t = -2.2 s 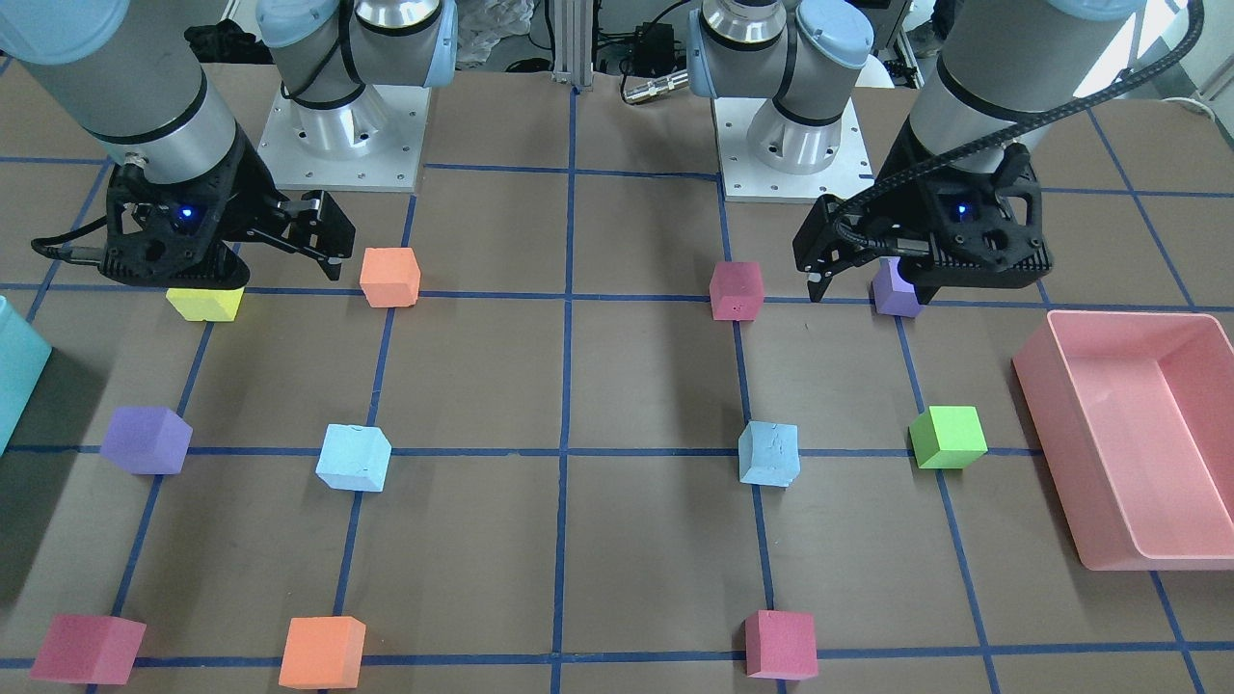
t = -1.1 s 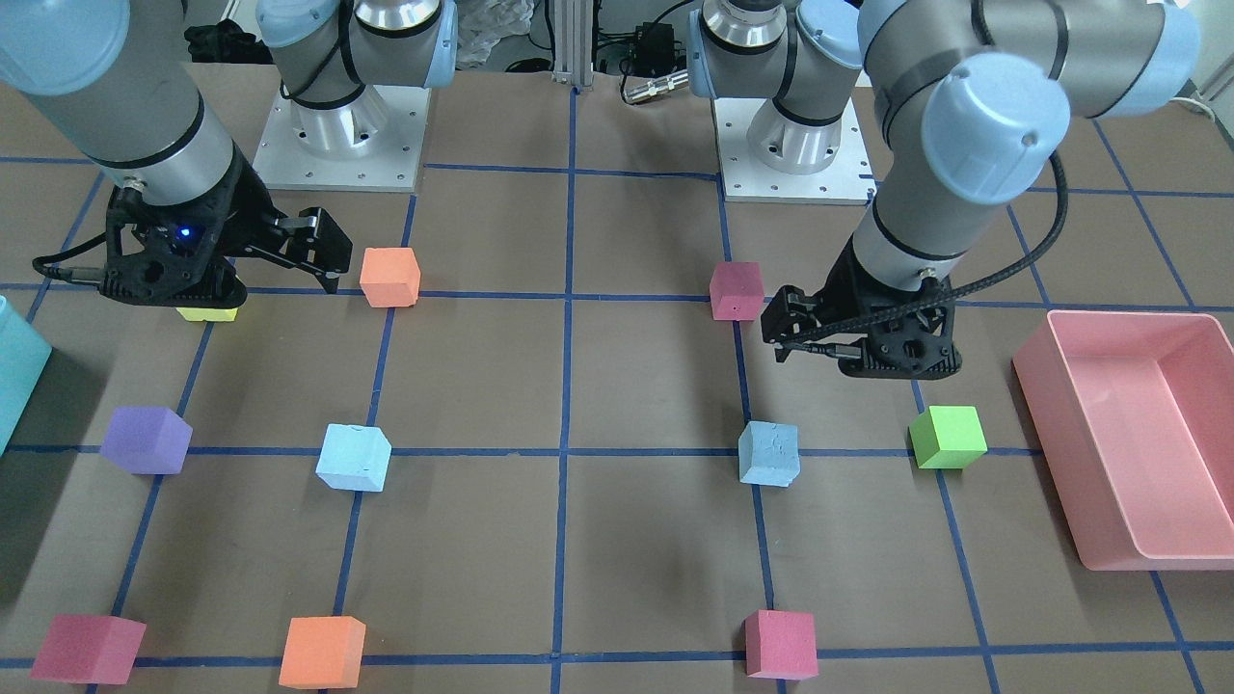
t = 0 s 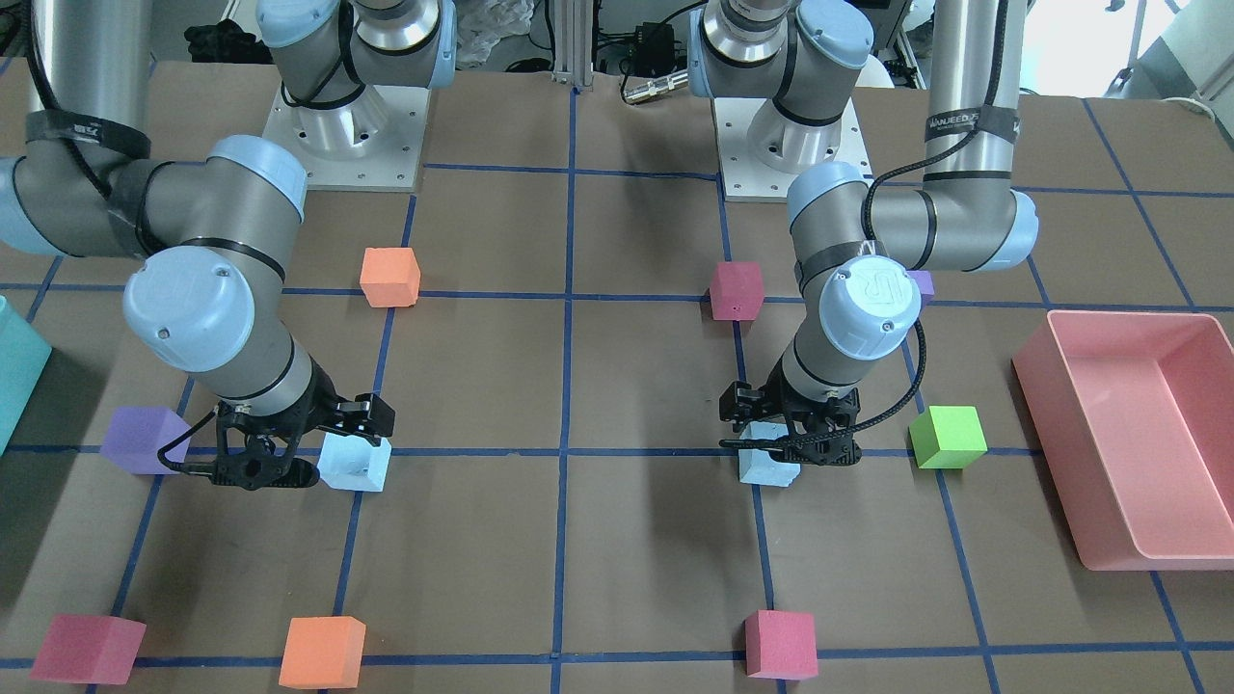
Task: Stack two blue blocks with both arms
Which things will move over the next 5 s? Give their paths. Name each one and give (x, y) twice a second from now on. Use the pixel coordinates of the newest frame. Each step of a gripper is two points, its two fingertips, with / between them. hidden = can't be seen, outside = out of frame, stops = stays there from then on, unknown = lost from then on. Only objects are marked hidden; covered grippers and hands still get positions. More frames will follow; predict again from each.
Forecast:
light blue block: (355, 457) (355, 457) (355, 457) (352, 464) (357, 478) (424, 522) (490, 567) (541, 597) (557, 603) stops
light blue block: (769, 453) (769, 453) (769, 453) (769, 453) (770, 454) (772, 458) (775, 463) (781, 469) (791, 479) (801, 498) (810, 507)
robot's left gripper: (806, 430)/(738, 426) (802, 443)/(735, 439) (803, 452)/(736, 448) (790, 454)/(744, 452) (785, 455)/(748, 453) (786, 455)/(749, 453) (791, 460)/(753, 458) (800, 468)/(762, 466) (812, 472)/(772, 470) (825, 494)/(783, 492) (832, 503)/(788, 501)
robot's right gripper: (375, 439)/(298, 437) (387, 445)/(315, 442) (390, 457)/(319, 455) (378, 462)/(334, 460) (377, 477)/(331, 473) (464, 522)/(415, 519) (537, 571)/(487, 569) (567, 589)/(519, 590) (577, 594)/(530, 598) (580, 605)/(533, 609) (589, 608)/(519, 608)

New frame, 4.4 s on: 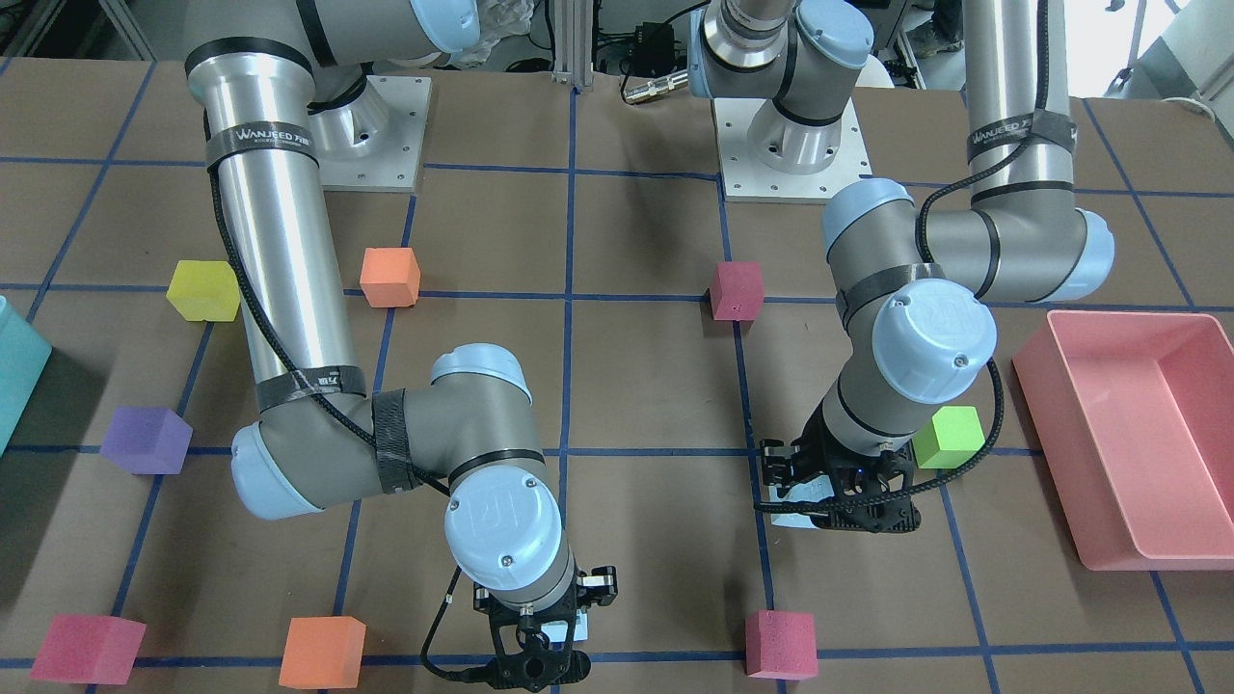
light blue block: (800, 497) (808, 506) (801, 515) (752, 535) (673, 565) (594, 594) (561, 604) stops
robot's left gripper: (823, 492)/(782, 490) (831, 502)/(788, 500) (824, 510)/(781, 508) (777, 525)/(734, 524) (704, 555)/(659, 556) (624, 576)/(577, 580) (580, 591)/(534, 596) (581, 595)/(535, 601) (584, 597)/(539, 603) (583, 598)/(536, 605) (597, 588)/(512, 600)
robot's right gripper: (580, 603)/(533, 608) (587, 608)/(521, 609) (583, 589)/(502, 582) (514, 514)/(426, 505) (431, 377)/(342, 375) (373, 315)/(284, 308) (359, 299)/(267, 291) (358, 285)/(266, 278) (361, 273)/(271, 265) (362, 257)/(272, 249) (364, 256)/(273, 252)

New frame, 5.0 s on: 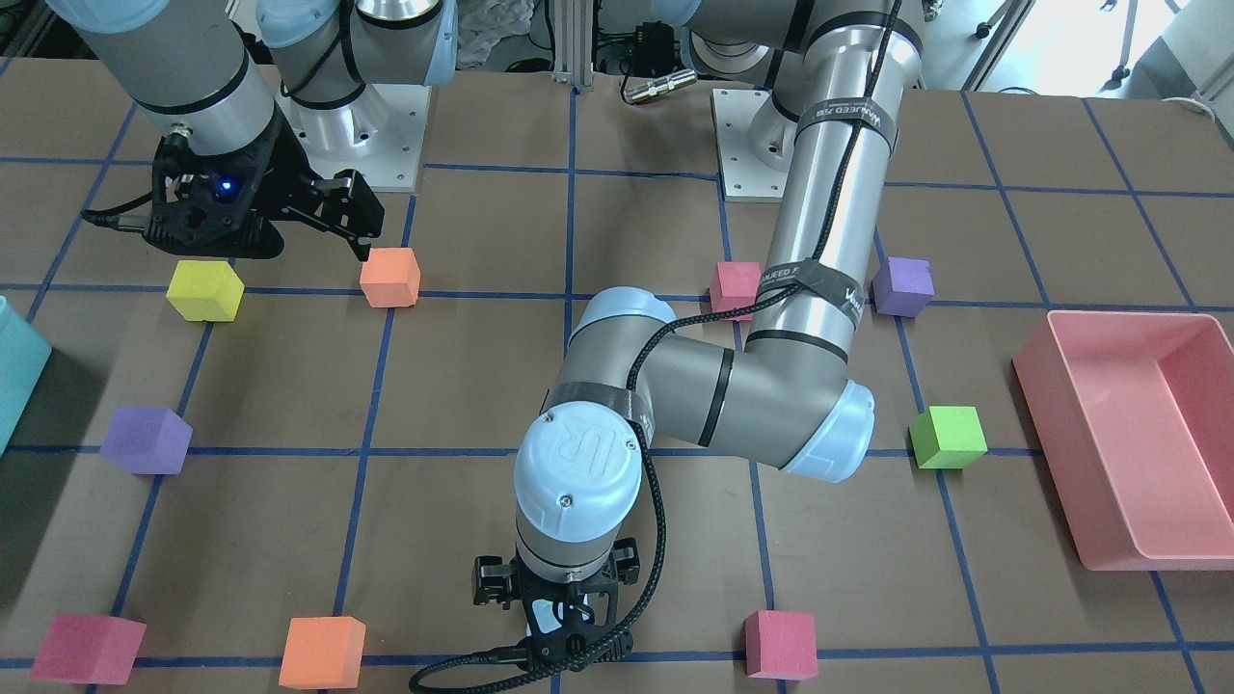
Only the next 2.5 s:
robot's left gripper: (597, 588)/(512, 600) (664, 534)/(569, 537) (811, 367)/(706, 357) (868, 247)/(770, 242) (891, 248)/(796, 247) (894, 257)/(799, 256)

